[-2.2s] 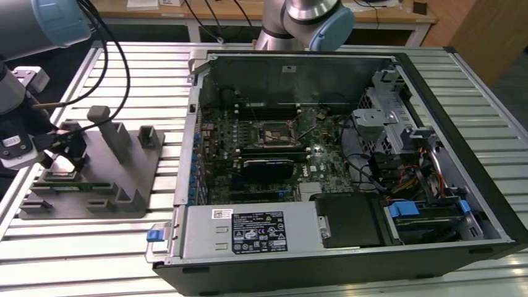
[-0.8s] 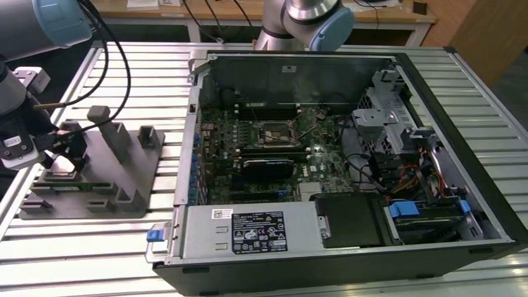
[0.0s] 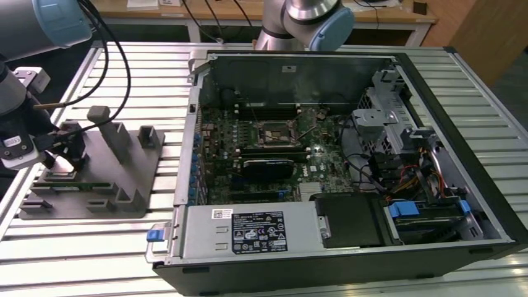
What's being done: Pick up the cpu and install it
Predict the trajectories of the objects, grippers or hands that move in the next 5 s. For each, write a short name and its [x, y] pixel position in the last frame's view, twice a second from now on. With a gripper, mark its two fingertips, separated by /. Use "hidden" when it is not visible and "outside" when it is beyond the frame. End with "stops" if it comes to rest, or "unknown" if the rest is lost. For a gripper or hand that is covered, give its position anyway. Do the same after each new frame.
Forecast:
silver CPU chip: [63, 167] [62, 166] [61, 165] [59, 163] [57, 161] [55, 159] [52, 156] [50, 154] [48, 152] [46, 149] [43, 147]
gripper: [79, 165]/[56, 165] [79, 165]/[56, 165] [77, 163]/[54, 163] [75, 160]/[52, 160] [73, 158]/[50, 158] [72, 156]/[48, 156] [70, 154]/[46, 154] [68, 152]/[44, 152] [66, 150]/[42, 150] [64, 147]/[39, 147] [62, 145]/[37, 145]

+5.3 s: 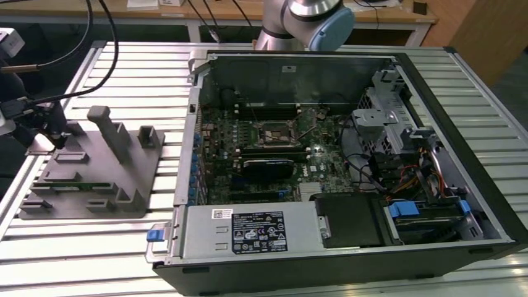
silver CPU chip: [42, 145] [39, 143] [38, 141] [36, 140] [35, 139] [34, 138] [31, 135] [28, 131] [25, 128] [22, 125] [20, 122]
gripper: [61, 143]/[35, 143] [59, 141]/[33, 141] [57, 140]/[31, 139] [56, 138]/[30, 138] [55, 137]/[29, 137] [54, 136]/[28, 136] [50, 131]/[23, 131] [48, 129]/[21, 128] [46, 126]/[18, 126] [44, 124]/[16, 123] [42, 121]/[14, 121]

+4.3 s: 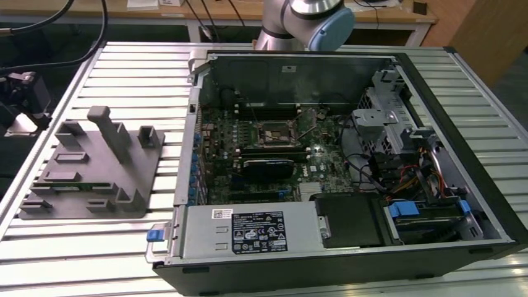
silver CPU chip: [23, 126] [21, 123] [19, 121] [16, 118] [14, 115] [12, 112] [7, 107] [4, 103] [1, 99] [0, 96] hidden
gripper: [44, 125]/[17, 124] [43, 122]/[15, 122] [40, 120]/[12, 119] [38, 117]/[10, 117] [36, 114]/[7, 114] [34, 112]/[5, 111] [31, 108]/[1, 107] [27, 103]/outside [24, 99]/outside [20, 95]/outside [17, 91]/outside

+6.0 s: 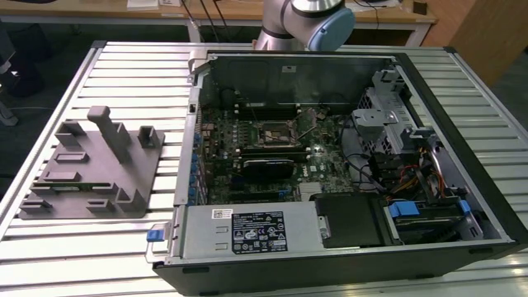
silver CPU chip: hidden [0, 85] [0, 84] [1, 83] [5, 83] [10, 83] [16, 83] [21, 83] [27, 83] [32, 83] [38, 83]
gripper: [11, 84]/outside [12, 84]/outside [17, 84]/outside [23, 84]/outside [29, 84]/outside [35, 84]/[3, 83] [41, 84]/[9, 83] [46, 84]/[14, 83] [52, 83]/[20, 83] [57, 83]/[25, 83] [63, 83]/[31, 83]

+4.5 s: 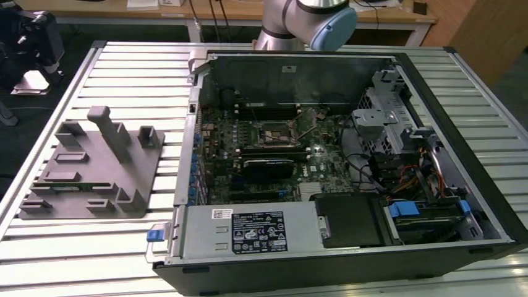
silver CPU chip: [32, 83] [38, 83] [44, 83] [50, 83] [56, 83] [62, 83] [69, 83] [75, 83] [82, 82] [89, 82] [96, 82]
gripper: [57, 83]/[25, 83] [63, 83]/[31, 83] [69, 83]/[37, 83] [74, 83]/[42, 83] [79, 83]/[48, 83] [84, 83]/[53, 83] [91, 83]/[60, 83] [98, 83]/[67, 83] [104, 83]/[73, 83] [110, 83]/[79, 83] [117, 83]/[86, 83]

